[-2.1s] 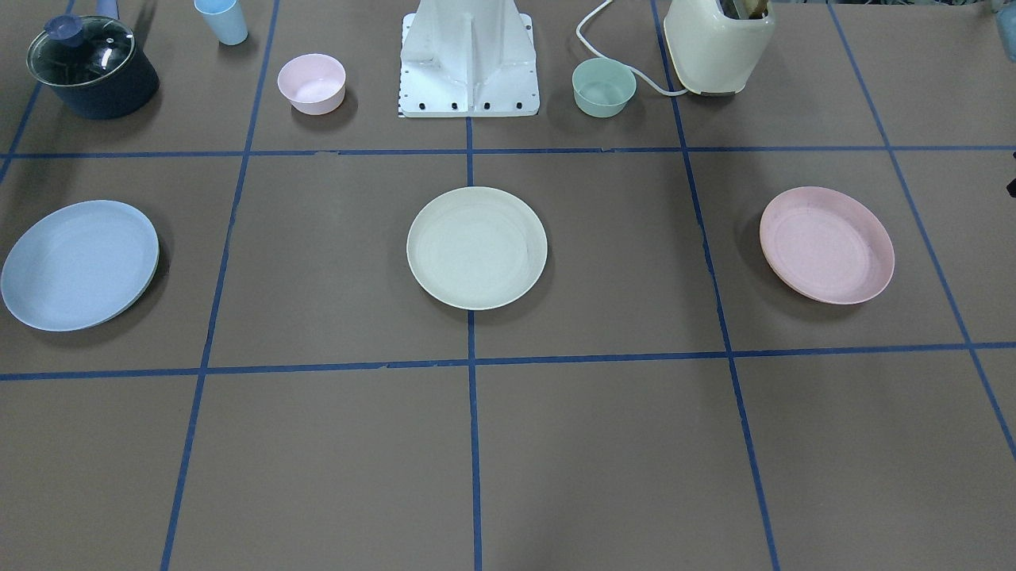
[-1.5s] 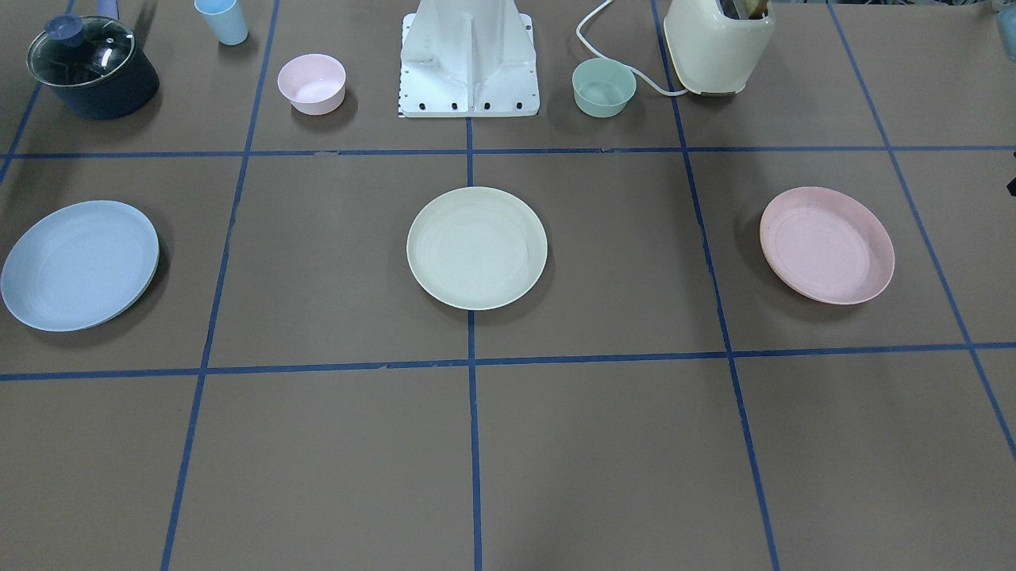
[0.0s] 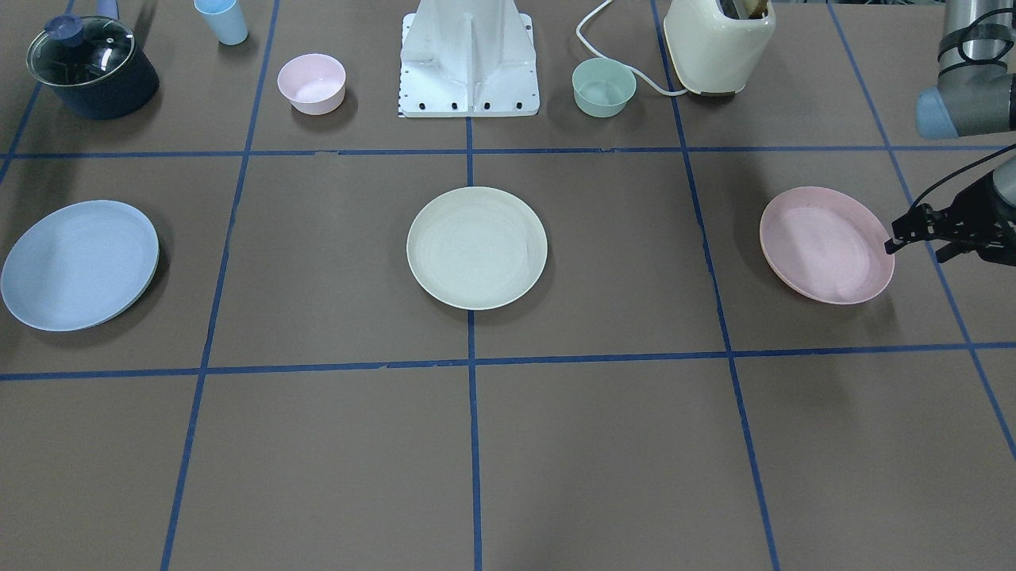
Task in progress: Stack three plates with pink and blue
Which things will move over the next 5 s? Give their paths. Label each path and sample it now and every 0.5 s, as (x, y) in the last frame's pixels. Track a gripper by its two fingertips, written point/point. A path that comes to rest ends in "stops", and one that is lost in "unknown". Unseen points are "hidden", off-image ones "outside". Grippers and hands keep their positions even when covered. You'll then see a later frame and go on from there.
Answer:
pink plate: (827, 244) (827, 244) (827, 244) (824, 245) (814, 247) (804, 249) (734, 254) (641, 253) (536, 244) (482, 239) (479, 238)
robot's left gripper: (936, 259)/(888, 250) (913, 260)/(875, 253) (900, 261)/(877, 257) (895, 260)/(881, 258) (889, 263)/(873, 260) (870, 259)/(867, 258) (822, 260)/(820, 260) (666, 243)/(664, 242) (570, 237)/(567, 236) (546, 242)/(544, 241) (544, 241)/(542, 241)

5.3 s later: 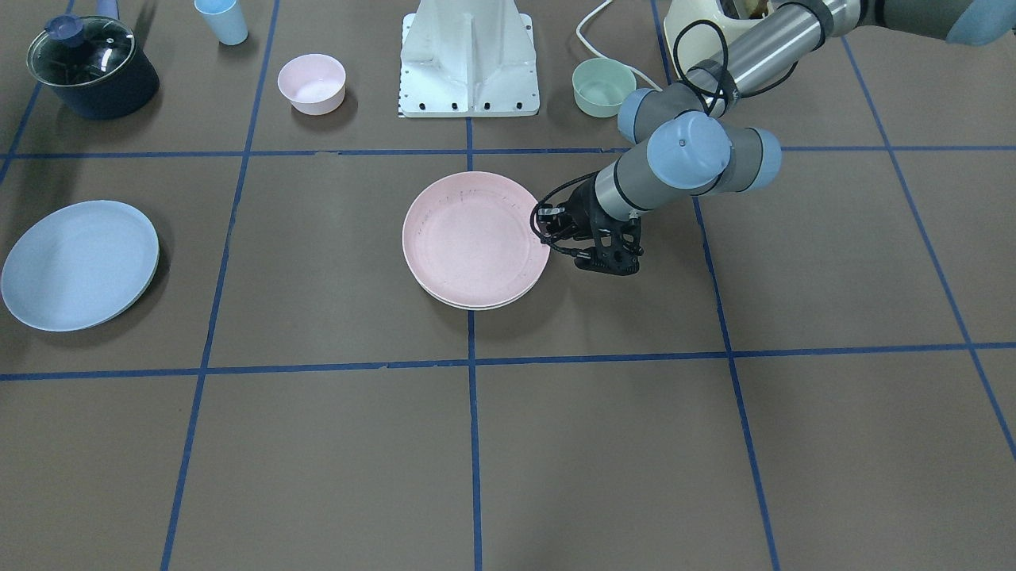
blue plate: (79, 265) (79, 265) (79, 265) (79, 265) (79, 265) (86, 270) (94, 276) (198, 269) (343, 258) (488, 246) (489, 241)
robot's left gripper: (544, 239)/(542, 239) (550, 234)/(530, 229) (581, 222)/(533, 208) (591, 226)/(543, 212) (592, 226)/(544, 212) (594, 227)/(546, 213) (598, 228)/(549, 214) (615, 224)/(567, 210) (660, 230)/(613, 217) stops
robot's right gripper: outside outside outside (26, 272)/outside (42, 274)/outside (38, 275)/(2, 279) (25, 273)/(22, 273) (60, 274)/(58, 274) (258, 281)/(256, 281) (424, 236)/(422, 236) (430, 228)/(428, 228)

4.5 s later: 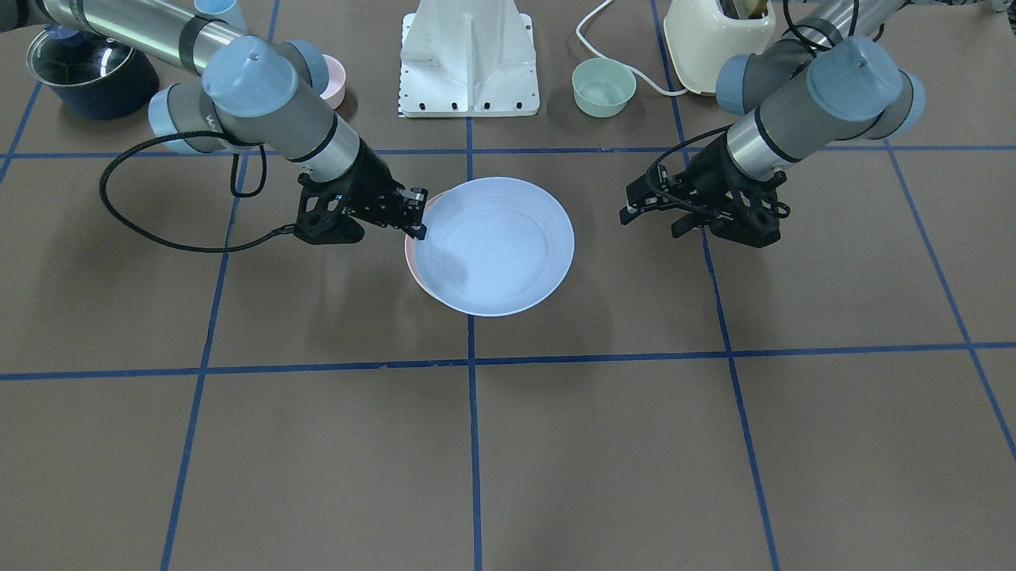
robot's left gripper: (670, 234)/(622, 221) (668, 233)/(620, 220) (668, 232)/(620, 219) (667, 232)/(620, 219) (666, 232)/(619, 219) (706, 243)/(658, 228) (868, 263)/(814, 244) outside/(996, 257) outside outside outside
robot's right gripper: (425, 235)/(423, 235) (430, 228)/(428, 228) (420, 223)/(418, 223) (418, 219)/(416, 219) (423, 222)/(407, 222) (372, 230)/(328, 227) (198, 270)/(147, 267) outside outside outside outside

